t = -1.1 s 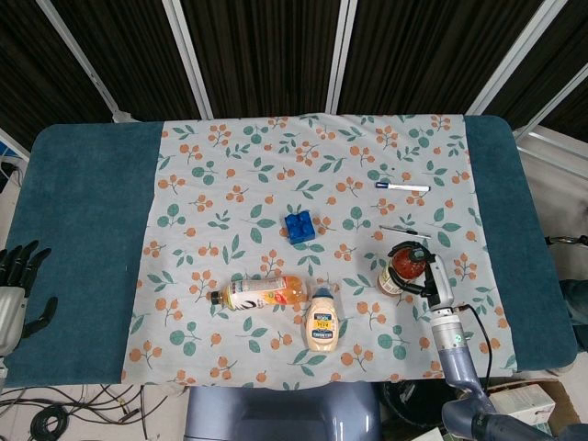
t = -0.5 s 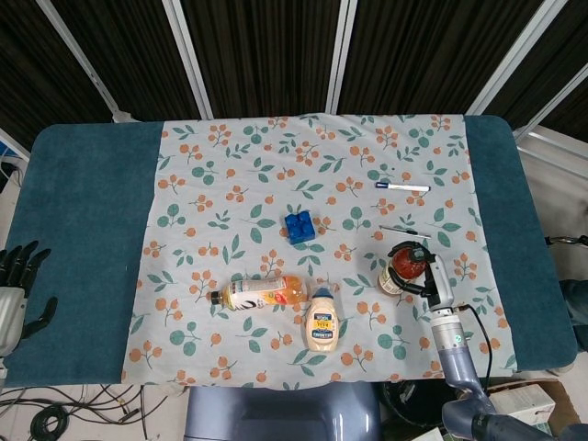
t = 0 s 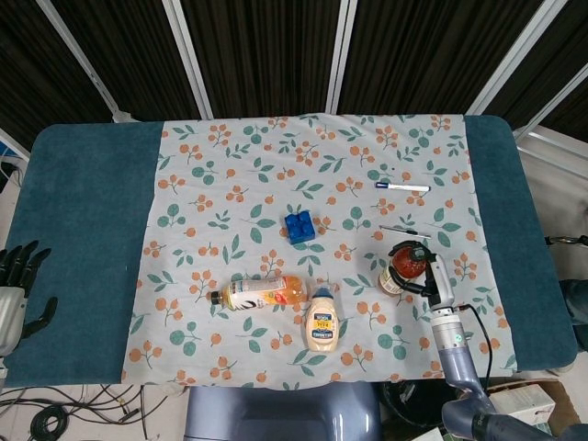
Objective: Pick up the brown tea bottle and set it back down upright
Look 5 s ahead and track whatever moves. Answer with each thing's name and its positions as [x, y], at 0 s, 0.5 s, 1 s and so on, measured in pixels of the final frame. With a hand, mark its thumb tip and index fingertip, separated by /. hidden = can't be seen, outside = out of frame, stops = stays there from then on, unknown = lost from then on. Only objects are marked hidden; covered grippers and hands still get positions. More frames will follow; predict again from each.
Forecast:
brown tea bottle: [401, 271] [399, 265] [399, 234] [402, 222] [404, 232] [415, 230] [421, 225] [418, 220] [425, 240] [403, 258] [390, 252]
right robot hand: [390, 267]/[389, 255] [387, 262]/[386, 249] [393, 229]/[382, 220] [396, 218]/[382, 210] [388, 234]/[383, 220] [393, 247]/[388, 216] [411, 235]/[396, 206] [426, 210]/[401, 194] [428, 234]/[403, 223] [385, 261]/[381, 247] [370, 255]/[372, 235]

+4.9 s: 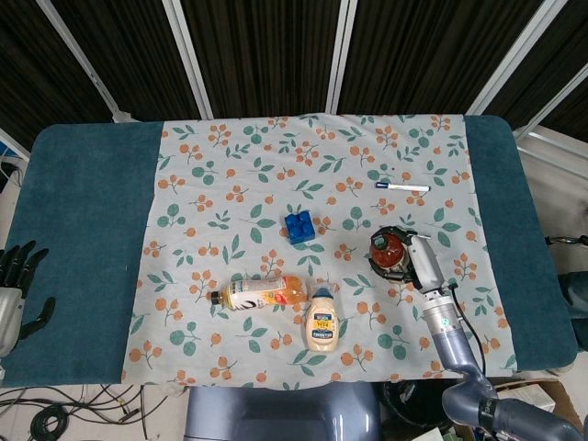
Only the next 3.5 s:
brown tea bottle: [390, 255] [391, 244] [391, 241] [386, 250] [383, 256] [389, 261] stops
right robot hand: [369, 259]/[371, 239] [371, 242]/[375, 223] [373, 235]/[379, 217] [367, 245]/[371, 228] [370, 257]/[379, 218] [389, 266]/[406, 210] [439, 293]/[447, 232] [488, 316]/[496, 257]

